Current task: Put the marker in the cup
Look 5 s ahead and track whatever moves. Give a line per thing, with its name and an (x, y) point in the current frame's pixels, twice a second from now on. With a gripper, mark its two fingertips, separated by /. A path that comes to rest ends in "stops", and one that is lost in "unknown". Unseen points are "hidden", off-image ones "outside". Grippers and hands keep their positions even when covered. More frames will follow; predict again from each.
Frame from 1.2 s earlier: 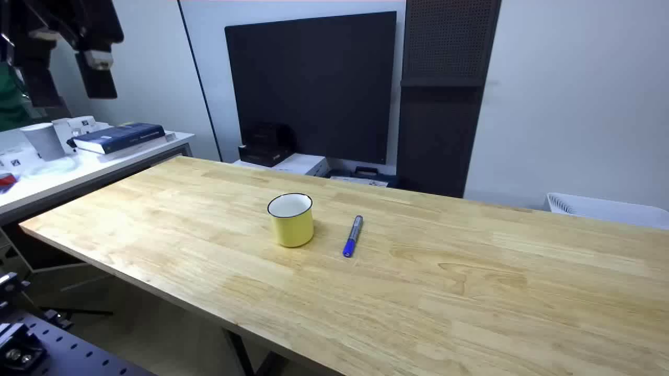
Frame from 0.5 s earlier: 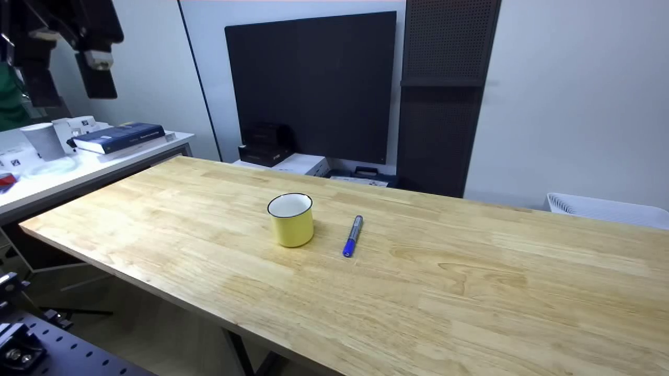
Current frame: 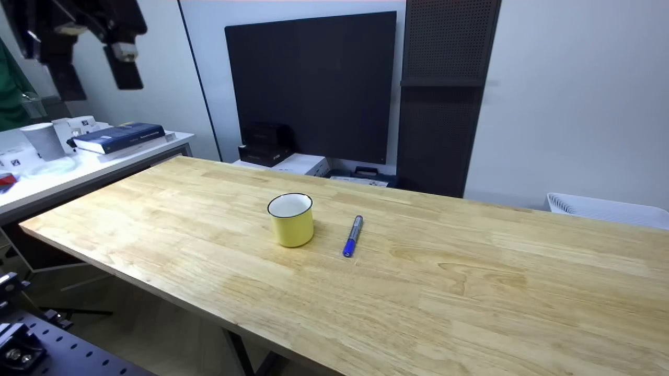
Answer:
grey marker with blue cap: (353, 236) (353, 236) (353, 236) (353, 236) (353, 236) (353, 236) (353, 236) (353, 236) (354, 236) (352, 231) (340, 212)
gripper: (133, 85)/(80, 96) (296, 50)/(247, 67) (353, 98)/(307, 99) (371, 117)/(328, 116) (368, 150)/(326, 148) (379, 193)/(339, 187) (382, 208)/(344, 202) (379, 228)/(341, 222) (367, 237)/(347, 234) (361, 236)/(353, 235) (349, 214)/(340, 213)

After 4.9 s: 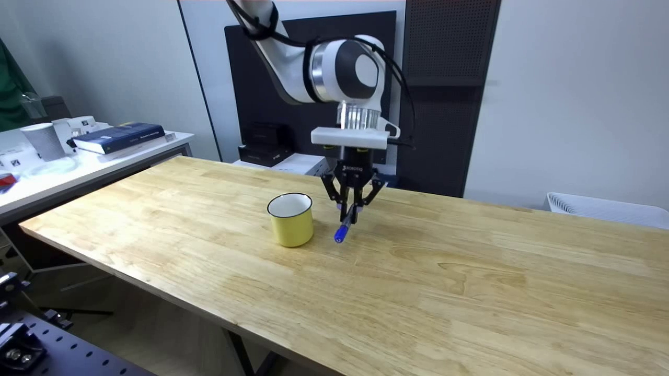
grey marker with blue cap: (346, 221) (303, 186) (274, 167) (262, 160) (265, 167) (272, 179) (274, 184) (276, 194) (278, 201) (281, 206) (283, 207)
gripper: (354, 224)/(345, 222) (319, 186)/(310, 185) (271, 166)/(260, 165) (276, 164)/(266, 162) (274, 174)/(265, 172) (282, 184)/(273, 181) (283, 188)/(274, 185) (283, 200)/(275, 197) (285, 207)/(277, 203) (288, 213)/(280, 209) (291, 213)/(283, 209)

